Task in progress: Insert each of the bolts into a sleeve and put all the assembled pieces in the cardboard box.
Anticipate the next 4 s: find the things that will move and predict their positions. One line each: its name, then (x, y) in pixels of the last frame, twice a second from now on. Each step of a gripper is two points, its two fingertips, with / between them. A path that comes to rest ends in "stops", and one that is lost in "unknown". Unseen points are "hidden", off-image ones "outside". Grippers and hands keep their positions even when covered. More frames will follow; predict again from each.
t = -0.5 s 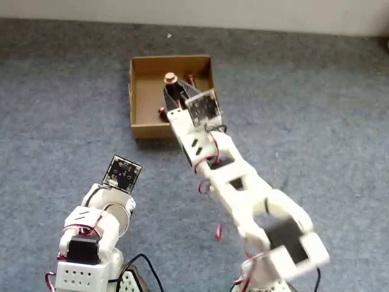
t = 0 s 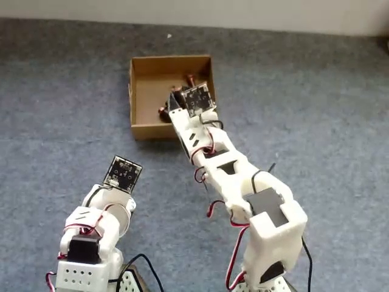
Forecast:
copper bolt with black sleeve near its head: (184, 103) (188, 103) (191, 103) stops
copper bolt with black sleeve near its tip: (177, 116) (171, 116) (166, 116) (162, 116) stops
left gripper: (109, 198)/(114, 200) (109, 199)/(114, 200) (109, 199)/(114, 200) (109, 198)/(114, 200) (109, 197)/(114, 199) (109, 198)/(114, 199) (109, 205)/(114, 206) stops
right gripper: (171, 92)/(183, 86) (190, 111)/(198, 107) (208, 129)/(214, 127) (220, 148)/(224, 147) (222, 168)/(226, 167) (224, 190)/(228, 188) (227, 212)/(232, 210) stops

